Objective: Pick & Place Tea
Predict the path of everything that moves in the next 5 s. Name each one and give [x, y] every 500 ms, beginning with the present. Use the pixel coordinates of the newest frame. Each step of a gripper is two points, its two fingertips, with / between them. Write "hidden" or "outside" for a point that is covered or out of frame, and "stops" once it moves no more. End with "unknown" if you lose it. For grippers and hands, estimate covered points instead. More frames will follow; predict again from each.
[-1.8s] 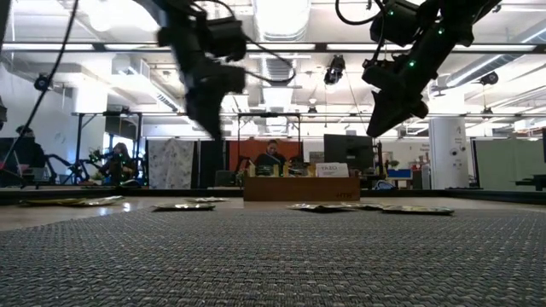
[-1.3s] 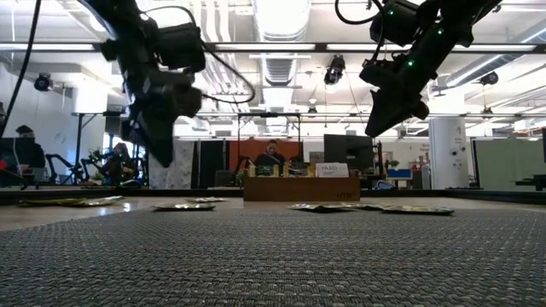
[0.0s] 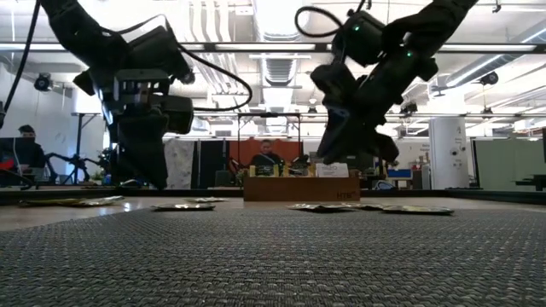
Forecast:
yellow-green tea packet: [183, 207] [183, 207] [189, 206] [203, 205] [192, 207] [185, 210] [185, 210] [186, 210] [187, 211] [187, 211] [192, 209]
robot's left gripper: [162, 184]/[163, 177] [171, 194]/[174, 189] [174, 210]/[176, 207] [201, 192]/[204, 190] [166, 210]/[169, 207] [163, 207]/[167, 203] [176, 159]/[181, 154] [160, 173]/[167, 168] [122, 190]/[132, 184] [145, 189]/[153, 180] [135, 226]/[143, 216]
robot's right gripper: [319, 157]/[324, 163] [301, 159]/[305, 164] [280, 159]/[284, 164] [265, 165]/[270, 170] [272, 173]/[276, 178] [276, 178]/[280, 182] [275, 176]/[279, 180] [275, 197]/[278, 202] [252, 174]/[254, 179] [212, 175]/[216, 183] [207, 202]/[211, 208]

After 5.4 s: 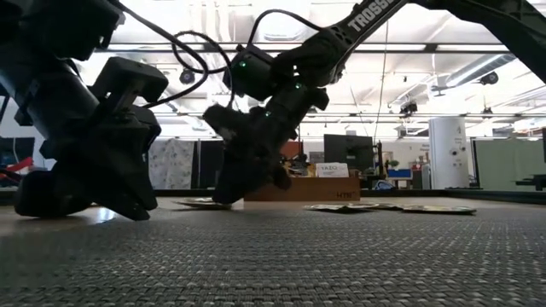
yellow-green tea packet: [205, 205] [213, 205] [214, 205] [214, 205] [215, 204] [216, 202] [224, 182] [236, 125] [254, 102] [257, 104] [258, 106]
robot's left gripper: [134, 229]/[143, 219] [151, 181]/[159, 173] [158, 174]/[169, 166] [172, 207]/[186, 198] [186, 212]/[199, 203] [193, 207]/[204, 199] [209, 181]/[209, 181] [223, 102]/[223, 102] [243, 93]/[243, 93] [243, 94]/[243, 95] [247, 93]/[247, 93]
robot's right gripper: [218, 205]/[223, 208] [224, 193]/[230, 196] [227, 195]/[232, 197] [228, 196]/[233, 198] [231, 200]/[236, 203] [230, 202]/[235, 205] [240, 165]/[244, 167] [271, 96]/[272, 98] [269, 90]/[269, 93] [266, 88]/[266, 90] [262, 84]/[262, 86]

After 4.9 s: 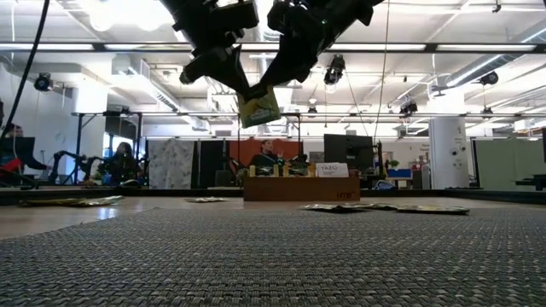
yellow-green tea packet: [258, 106] [258, 107] [258, 108] [259, 109] [261, 110] [256, 153] [259, 161] [263, 168] [267, 173] [271, 178] [271, 179]
robot's left gripper: [247, 93]/[247, 93] [250, 92]/[250, 92] [249, 89]/[249, 89] [243, 91]/[244, 93] [206, 78]/[208, 79] [199, 45]/[202, 43] [204, 32]/[207, 30] stops
robot's right gripper: [262, 84]/[262, 86] [264, 88]/[264, 88] [267, 91]/[267, 91] [269, 95]/[269, 95] [270, 97]/[270, 97] [263, 139]/[263, 139] [260, 153]/[260, 153] [272, 163]/[272, 163] [274, 168]/[274, 168] [281, 168]/[282, 168] [285, 138]/[287, 140]

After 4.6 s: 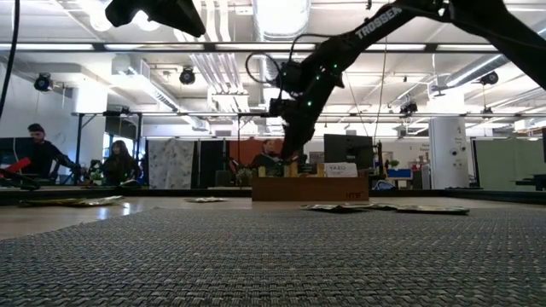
robot's right gripper: [280, 160]/[282, 161] [285, 128]/[287, 131] [291, 97]/[292, 100] [294, 98]/[295, 101] [295, 99]/[295, 101] [298, 106]/[298, 108] [300, 111]/[300, 113] [300, 111]/[300, 113] [297, 108]/[297, 110] [296, 105]/[295, 107] [295, 103]/[294, 105]

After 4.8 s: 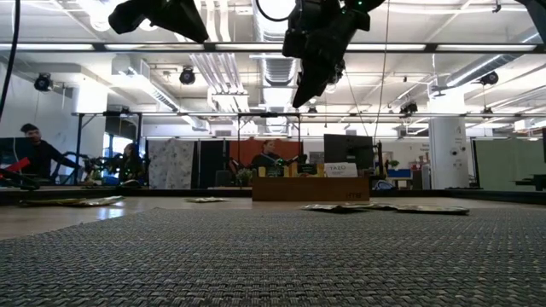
yellow-green tea packet: [206, 200] [206, 200] [206, 200] [206, 200] [206, 200] [206, 200] [206, 200] [206, 200] [206, 200] [207, 200] [218, 202]
robot's left gripper: [204, 41]/[208, 38] [205, 42]/[208, 39] [203, 46]/[206, 43] [201, 53]/[204, 51] [201, 57]/[205, 55] [201, 57]/[205, 55] [197, 73]/[200, 70] [217, 94]/[221, 90] [199, 129]/[202, 128] [200, 190]/[203, 190] [204, 200]/[208, 199]
robot's right gripper: [295, 103]/[295, 106] [296, 102]/[295, 104] [337, 121]/[335, 123] [381, 127]/[380, 130] [389, 129]/[389, 133] [391, 131]/[391, 135] [397, 136]/[397, 143] [401, 142]/[403, 153] [374, 127]/[375, 139] [371, 131]/[374, 142] [370, 132]/[373, 142]

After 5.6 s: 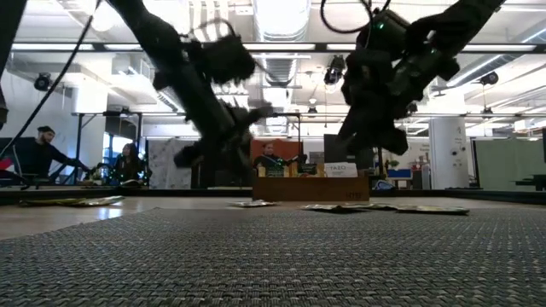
yellow-green tea packet: [253, 204] [254, 204] [264, 202] [269, 202] [277, 198] [283, 181] [280, 173] [277, 164] [272, 165] [272, 173] [272, 177]
robot's left gripper: [250, 185]/[253, 184] [233, 194]/[237, 193] [236, 210]/[240, 209] [243, 208]/[246, 207] [251, 204]/[255, 203] [261, 142]/[264, 140] [248, 75]/[250, 72] [249, 68]/[252, 64] stops
robot's right gripper: [339, 140]/[344, 151] [305, 164]/[312, 174] [284, 188]/[295, 197] [279, 193]/[295, 207] [289, 201]/[292, 205] [304, 161]/[304, 161] [307, 119]/[307, 119] [284, 136]/[284, 136] [278, 152]/[278, 152] [283, 161]/[283, 161] [279, 167]/[279, 167]

